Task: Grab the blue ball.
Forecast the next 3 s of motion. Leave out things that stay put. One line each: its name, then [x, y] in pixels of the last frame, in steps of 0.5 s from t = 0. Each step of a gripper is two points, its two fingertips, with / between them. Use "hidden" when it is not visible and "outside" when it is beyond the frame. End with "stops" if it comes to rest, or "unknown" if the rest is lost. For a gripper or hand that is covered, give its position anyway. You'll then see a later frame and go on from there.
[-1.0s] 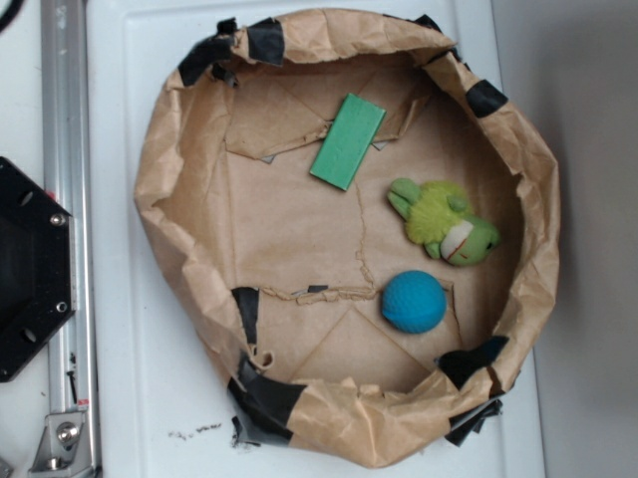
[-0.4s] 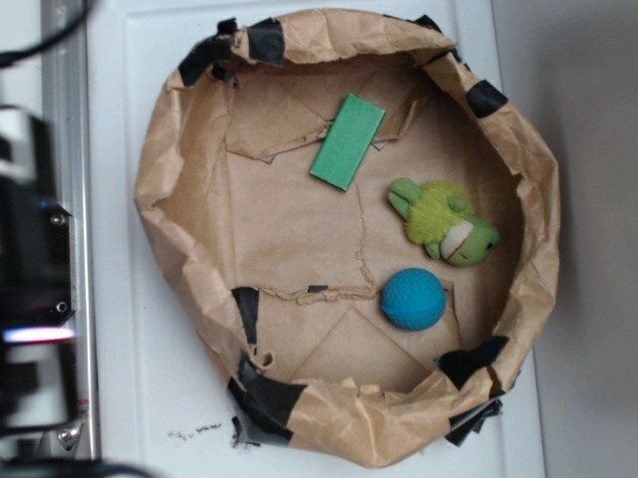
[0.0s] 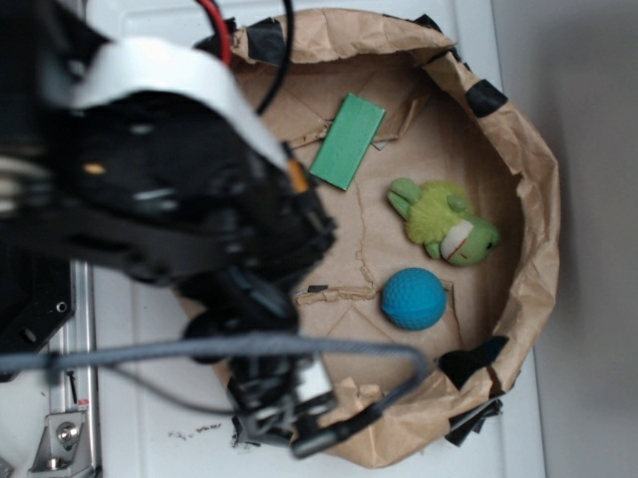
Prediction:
robot's right gripper: [249, 210]/[293, 324] [377, 219]/[433, 296] [416, 298]/[442, 375] [406, 290]/[423, 370] [406, 239]/[431, 339] [409, 288]/[415, 373] [400, 318]/[398, 381]

